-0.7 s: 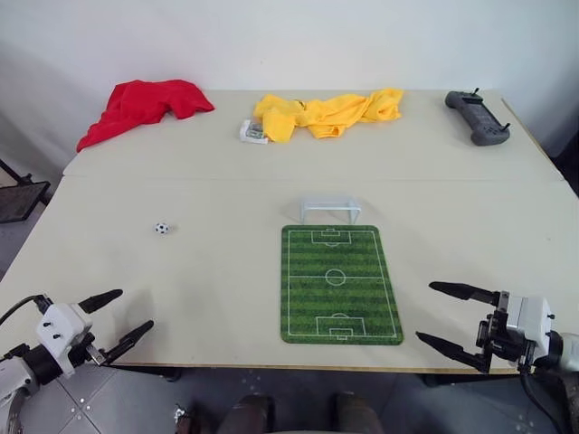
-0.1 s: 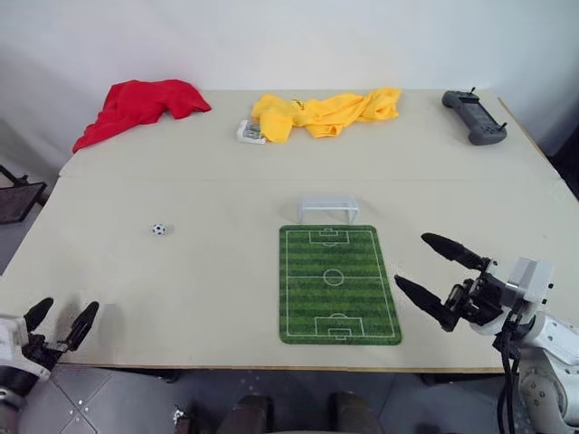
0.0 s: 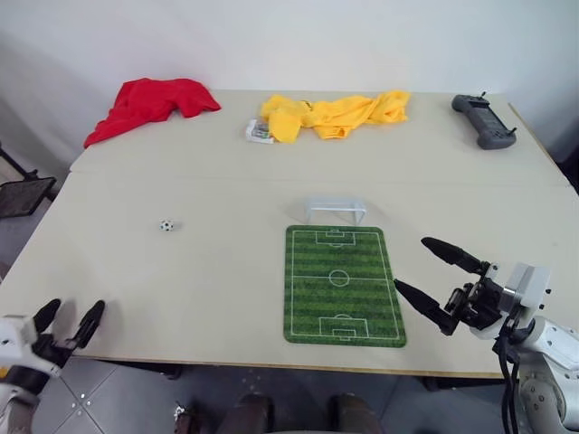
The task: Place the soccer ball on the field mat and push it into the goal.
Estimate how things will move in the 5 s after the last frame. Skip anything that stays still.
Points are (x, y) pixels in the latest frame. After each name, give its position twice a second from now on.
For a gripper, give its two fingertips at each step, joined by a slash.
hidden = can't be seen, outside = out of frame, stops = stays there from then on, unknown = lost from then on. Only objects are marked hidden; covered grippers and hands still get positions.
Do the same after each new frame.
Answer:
small black and white soccer ball: (166, 226) (166, 228) (165, 230) (187, 255) (296, 310) (340, 320) (342, 325) (343, 329) (341, 330) (333, 294) (325, 258)
left gripper: (60, 300)/(103, 301) (98, 273)/(131, 275) (137, 246)/(159, 249) (194, 247)/(203, 256) (309, 301)/(314, 319) (353, 312)/(357, 330) (350, 326)/(352, 342) (345, 343)/(346, 356) (348, 359)/(349, 369) (334, 311)/(336, 318) (320, 262)/(323, 268)
right gripper: (422, 240)/(394, 279) (415, 246)/(389, 287) (408, 253)/(384, 295) (410, 267)/(390, 312) (440, 309)/(430, 364) (447, 320)/(437, 378) (444, 315)/(430, 371) (443, 312)/(426, 366) (441, 311)/(424, 363) (440, 304)/(420, 353) (438, 296)/(415, 343)

